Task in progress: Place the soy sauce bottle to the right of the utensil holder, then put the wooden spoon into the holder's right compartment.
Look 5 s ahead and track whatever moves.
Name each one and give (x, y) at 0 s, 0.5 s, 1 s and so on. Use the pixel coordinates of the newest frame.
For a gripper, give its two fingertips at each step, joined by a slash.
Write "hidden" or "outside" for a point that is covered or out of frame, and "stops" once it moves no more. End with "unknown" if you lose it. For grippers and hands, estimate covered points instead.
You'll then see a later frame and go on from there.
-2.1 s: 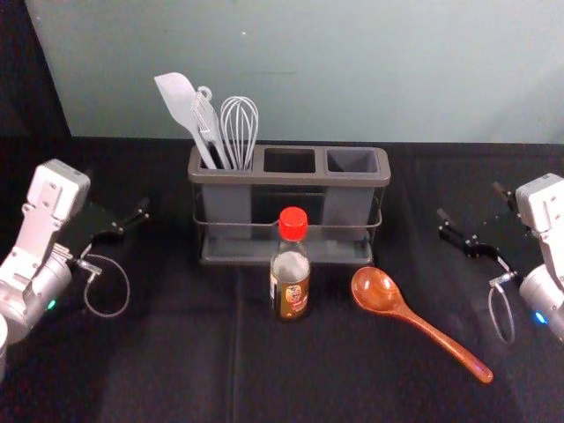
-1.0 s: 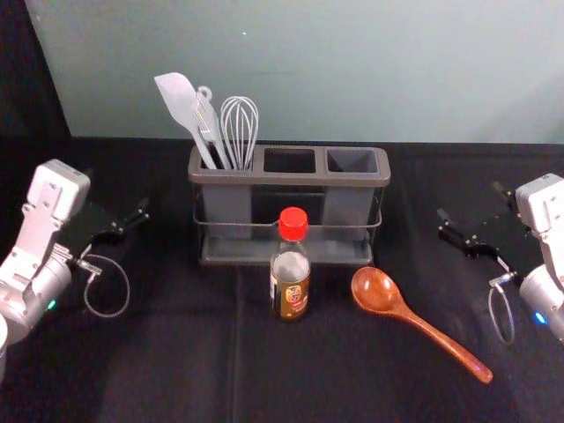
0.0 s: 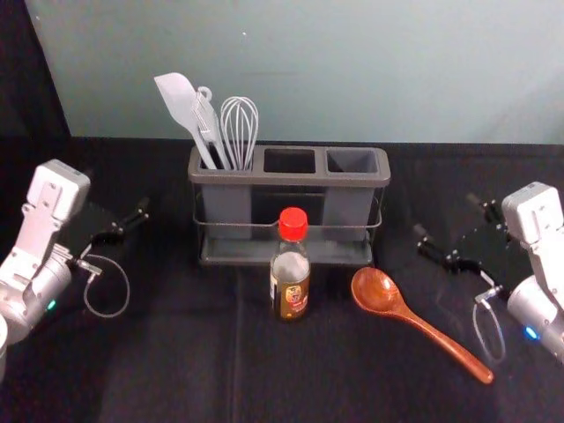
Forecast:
robot's right gripper: (417, 232)/(466, 202) (387, 270)/(430, 234) (350, 290)/(390, 252) (351, 289)/(391, 251) (350, 299)/(389, 260) (358, 322)/(395, 280) (360, 317)/(396, 279) (359, 311)/(394, 275) (355, 314)/(389, 278) (356, 311)/(387, 280) (360, 300)/(390, 270)

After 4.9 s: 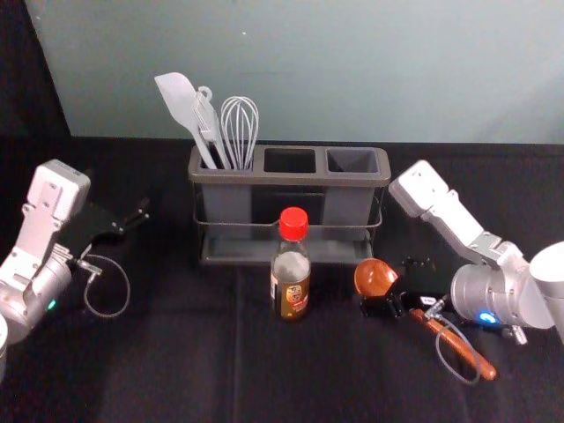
wooden spoon: (423, 317) (425, 293) (429, 251) (427, 242) (427, 242) (416, 224) (384, 160) (362, 101) (348, 77) (340, 100) (337, 121)
robot's right gripper: (359, 302)/(389, 272) (360, 276)/(393, 243) (377, 221)/(419, 187) (377, 212)/(420, 178) (377, 213)/(420, 178) (365, 191)/(409, 157) (338, 123)/(382, 92) (317, 63)/(362, 31) (302, 43)/(346, 11) (293, 58)/(336, 26) (295, 96)/(335, 67)

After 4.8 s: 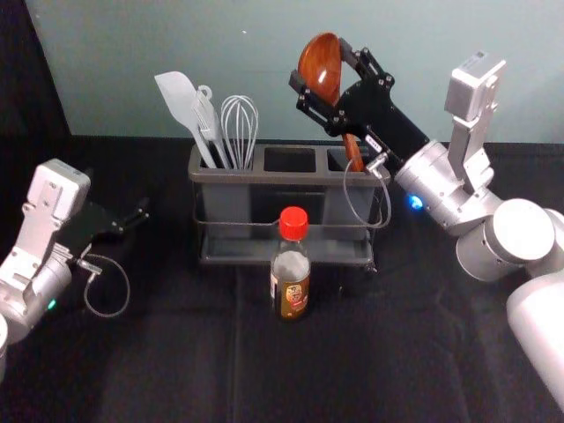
wooden spoon: (336, 115) (338, 130) (341, 146) (342, 159) (339, 164) stops
robot's right gripper: (293, 80)/(334, 51) (299, 110)/(339, 83) (304, 122)/(342, 96) (304, 124)/(346, 96) (304, 122)/(352, 91) (319, 98)/(371, 64) (347, 118)/(400, 92) (348, 192)/(398, 165) (344, 237)/(392, 211) (345, 234)/(393, 208) (337, 239)/(382, 212)

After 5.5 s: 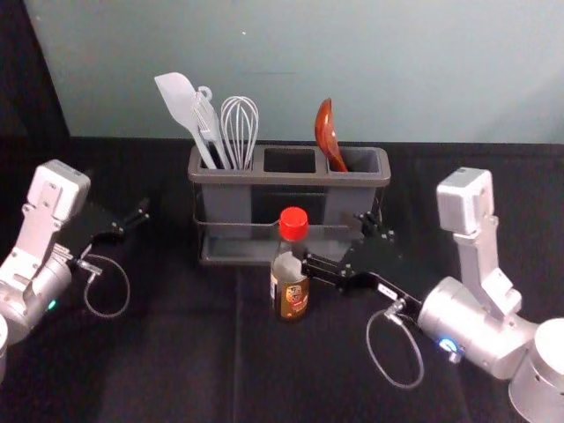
soy sauce bottle with red cap: (290, 265) (290, 265) (290, 265) (298, 266) (312, 267) (325, 268) (369, 269) (401, 254) (412, 230) (417, 211) (408, 210)
robot's right gripper: (294, 250)/(338, 215) (271, 241)/(316, 204) (252, 238)/(297, 200) (255, 230)/(292, 202) (267, 221)/(284, 207) (279, 221)/(297, 207) (354, 224)/(373, 212) (401, 214)/(421, 204) (406, 184)/(426, 175) (405, 163)/(424, 157) (397, 160)/(420, 153)

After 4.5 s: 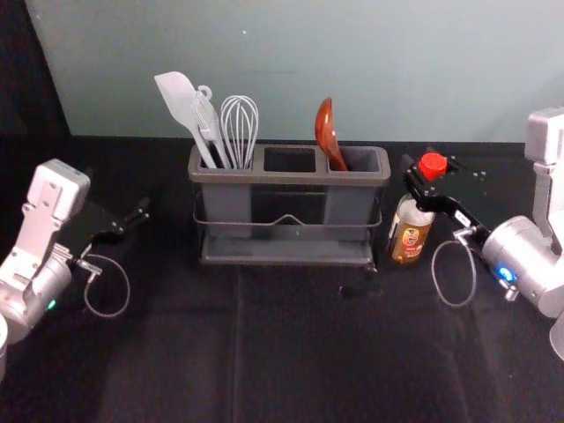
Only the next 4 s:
robot's right gripper: (405, 163)/(424, 157) (397, 160)/(420, 153) (393, 150)/(438, 137) (397, 142)/(449, 126) (412, 140)/(467, 124) (465, 131)/(527, 116) (462, 174)/(520, 160) (465, 195)/(522, 181) (465, 194)/(522, 180)

